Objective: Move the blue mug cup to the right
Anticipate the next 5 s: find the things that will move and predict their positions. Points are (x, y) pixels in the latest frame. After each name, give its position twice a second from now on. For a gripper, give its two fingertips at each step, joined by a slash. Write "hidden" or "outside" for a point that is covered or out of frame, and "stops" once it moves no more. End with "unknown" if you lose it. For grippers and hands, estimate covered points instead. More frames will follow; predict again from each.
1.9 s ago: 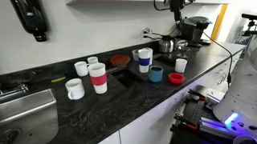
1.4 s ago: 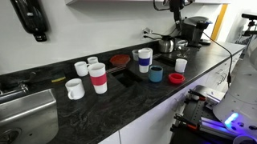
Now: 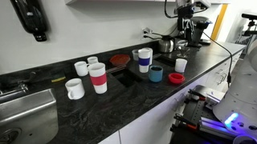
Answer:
blue mug: (155, 74) (155, 74) (155, 74) (155, 74) (155, 74) (155, 74) (155, 74) (155, 74) (156, 72) (158, 71) (160, 67)
gripper: (189, 40)/(183, 39) (182, 46)/(173, 47) (183, 46)/(174, 47) (177, 51)/(168, 53) (173, 62)/(164, 65) (172, 63)/(164, 66) (169, 63)/(159, 65) (168, 67)/(158, 69) (166, 68)/(160, 69) (164, 69)/(163, 70) (165, 64)/(164, 65)

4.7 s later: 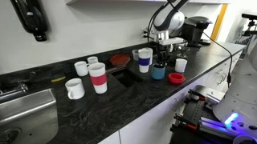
blue mug: (158, 71) (164, 62) (172, 52) (174, 49) (175, 49) (179, 46) (180, 47) (183, 50) (187, 55) (188, 60) (188, 60)
gripper: (164, 69)/(163, 69) (169, 60)/(168, 60) (180, 49)/(178, 49) (181, 48)/(179, 48) (183, 47)/(181, 47) (186, 46)/(185, 46) (186, 46)/(185, 46) (192, 48)/(191, 48) (193, 55)/(192, 55) (194, 59)/(192, 59) (196, 57)/(189, 56)

